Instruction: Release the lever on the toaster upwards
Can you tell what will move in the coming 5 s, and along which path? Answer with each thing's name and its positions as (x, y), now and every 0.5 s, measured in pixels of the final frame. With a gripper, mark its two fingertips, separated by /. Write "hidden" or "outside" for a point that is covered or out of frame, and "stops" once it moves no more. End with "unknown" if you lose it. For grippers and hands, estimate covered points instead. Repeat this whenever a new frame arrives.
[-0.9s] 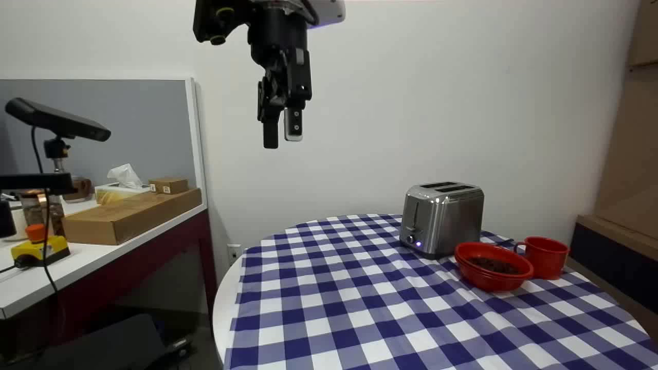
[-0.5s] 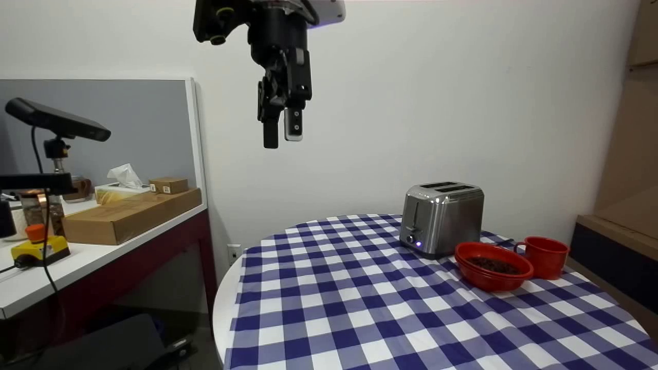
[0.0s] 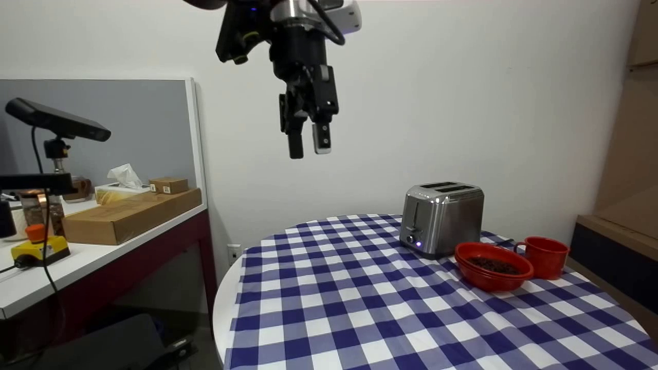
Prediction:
gripper: (324, 154)/(300, 159) (413, 210)/(377, 210) (434, 256)/(402, 246) (428, 259)/(402, 248) (425, 257)/(402, 247) (430, 260)/(409, 250) (432, 261)/(413, 250) (434, 262)/(415, 249) stops

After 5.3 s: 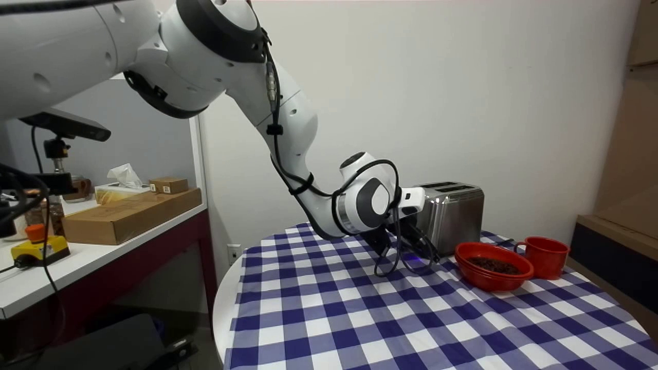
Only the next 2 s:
gripper: (435, 261)/(417, 247) (433, 261)/(416, 246) (414, 268)/(396, 254) (395, 255)/(376, 243) (357, 241)/(335, 230)

